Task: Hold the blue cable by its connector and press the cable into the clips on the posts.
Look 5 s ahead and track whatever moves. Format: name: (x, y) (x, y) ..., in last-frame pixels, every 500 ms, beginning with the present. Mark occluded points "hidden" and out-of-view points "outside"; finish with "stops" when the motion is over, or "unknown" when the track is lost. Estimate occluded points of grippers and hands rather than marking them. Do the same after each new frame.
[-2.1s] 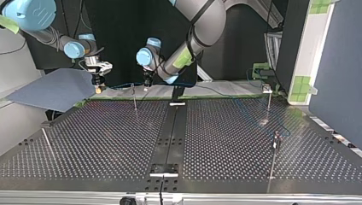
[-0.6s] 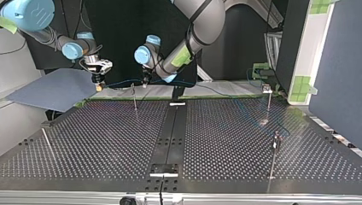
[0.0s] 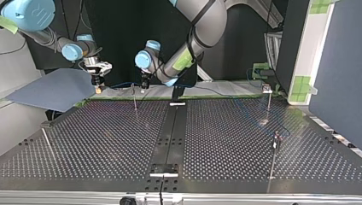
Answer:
blue cable: (208, 89) (208, 95) (209, 99) (209, 103) (209, 106) (209, 107) (209, 106) (209, 101) (209, 95) (208, 88) (208, 86)
robot's left gripper: (143, 92) (144, 95) (144, 96) (144, 102) (145, 102) (146, 102) (147, 102) (147, 98) (147, 94) (143, 90) (142, 79)
robot's right gripper: (102, 90) (101, 92) (100, 96) (100, 98) (101, 100) (101, 101) (103, 100) (103, 100) (103, 100) (105, 100) (106, 100)

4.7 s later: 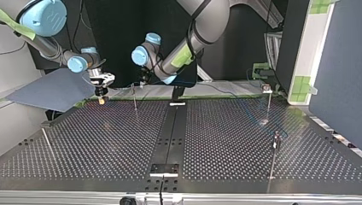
robot's left gripper: (144, 85) (138, 77) (136, 79) (140, 83) (142, 83) (139, 83) (143, 82) (144, 82) (138, 84) (136, 80) (136, 80)

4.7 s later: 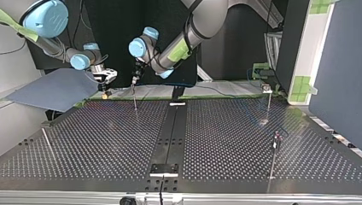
robot's left gripper: (136, 80) (136, 80) (136, 80) (136, 80) (136, 80) (140, 77) (142, 74) (139, 63) (142, 55) (139, 63) (142, 70)
robot's right gripper: (108, 95) (108, 95) (108, 95) (107, 95) (104, 96) (105, 93) (108, 84) (106, 82) stops

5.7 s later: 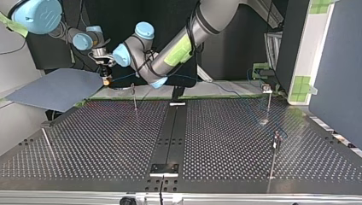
robot's left gripper: (140, 72) (142, 77) (147, 69) (148, 65) (150, 69) (154, 65) (156, 69) (153, 73) (155, 70) stops
robot's right gripper: (109, 81) (110, 82) (110, 82) (111, 82) (113, 81) (115, 79) (116, 79) stops

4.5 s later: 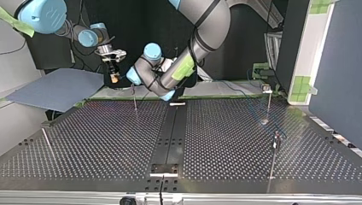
robot's left gripper: (154, 72) (155, 70) (155, 69) (158, 69) (155, 69) (157, 70) (156, 76) (150, 76) (152, 72) (149, 76) (144, 84)
robot's right gripper: (117, 79) (118, 79) (118, 79) (118, 79) (118, 79) (117, 80) (115, 82) (111, 84) (106, 87) (102, 88) (100, 90)

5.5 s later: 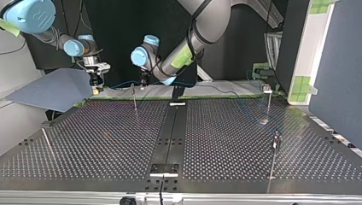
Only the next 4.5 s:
blue cable: (205, 86) (206, 89) (207, 90) (207, 92) (207, 96) (207, 96) (207, 97) (207, 99) (207, 100) (206, 103)
robot's left gripper: (142, 89) (142, 92) (144, 95) (143, 95) (146, 97) (145, 97) (152, 97) (148, 96) (151, 101) (151, 104)
robot's right gripper: (99, 91) (100, 92) (99, 93) (100, 93) (99, 94) (98, 96) (99, 97) (98, 96) (95, 101) (93, 106)

